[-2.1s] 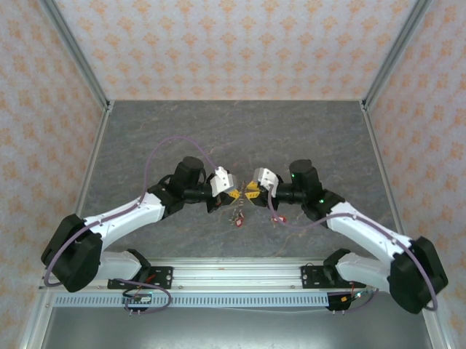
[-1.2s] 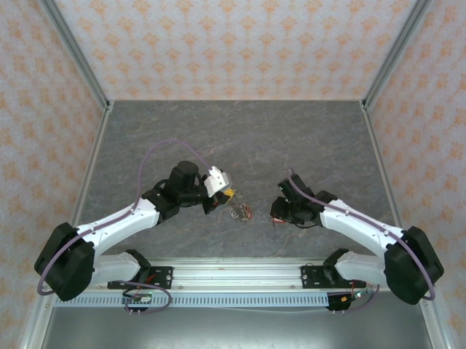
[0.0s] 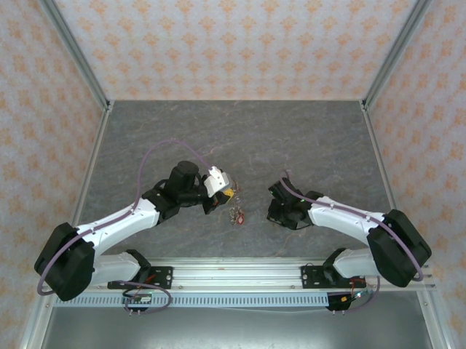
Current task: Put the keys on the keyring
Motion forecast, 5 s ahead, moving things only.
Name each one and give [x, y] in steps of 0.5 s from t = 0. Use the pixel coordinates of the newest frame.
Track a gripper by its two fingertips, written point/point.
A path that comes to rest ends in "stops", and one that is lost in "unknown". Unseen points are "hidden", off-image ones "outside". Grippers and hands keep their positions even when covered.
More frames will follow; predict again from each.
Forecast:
metal keyring holder with rings: [236, 203] [237, 203] [237, 204] [237, 204] [237, 204] [237, 204] [238, 206] [242, 216] stops
key with red tag: hidden hidden hidden hidden hidden hidden [264, 201] [256, 204] [247, 203] stops
robot's left gripper: [233, 194]/[233, 194] [233, 194]/[233, 194] [233, 193]/[233, 193] [233, 194]/[233, 194] [233, 194]/[233, 194] [233, 194]/[233, 194] [234, 196]/[234, 196] [239, 206]/[239, 206] stops
robot's right gripper: [272, 217]/[275, 218] [269, 216]/[271, 216] [270, 217]/[274, 217] [270, 217]/[273, 218] [269, 218]/[272, 218] [271, 219]/[271, 219] [268, 201]/[268, 201] [261, 199]/[261, 199] [252, 203]/[252, 203] [248, 205]/[248, 205] [247, 199]/[247, 199]

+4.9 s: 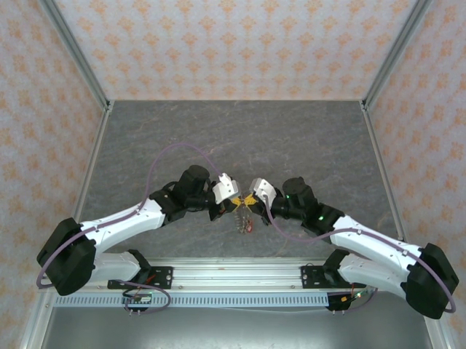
robot's right gripper: [246, 200]/[246, 200] [252, 199]/[252, 199] [254, 200]/[257, 195] [257, 201]/[259, 197] [250, 208]/[252, 204] [258, 205]/[262, 200] [255, 198]/[260, 193] [254, 203]/[257, 197] [255, 199]/[258, 194] [252, 199]/[254, 195] [253, 202]/[254, 196]

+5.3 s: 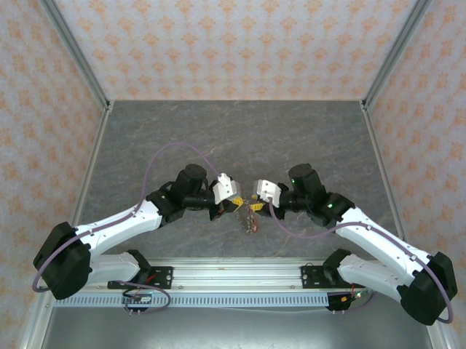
robot's right gripper: [252, 205]/[254, 197] [250, 208]/[251, 200] [248, 209]/[248, 204] [248, 215]/[248, 209] [250, 208]/[253, 199] [252, 198]/[255, 191] [246, 202]/[247, 196] [247, 201]/[248, 196] [246, 202]/[247, 198] stops

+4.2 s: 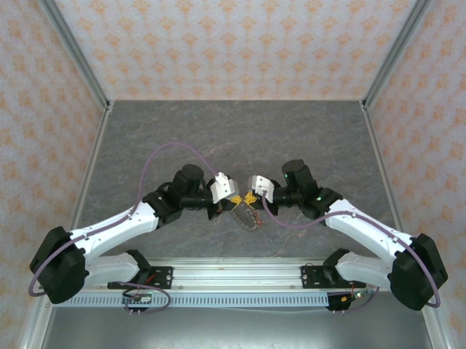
robot's left gripper: [241, 200]/[241, 200] [242, 199]/[242, 200] [244, 200]/[244, 200] [245, 201]/[245, 201] [243, 200]/[244, 202] [243, 196]/[244, 201] [245, 195]/[246, 200] [246, 198]/[246, 198] [248, 197]/[248, 197] [244, 193]/[246, 201] [245, 192]/[247, 200]

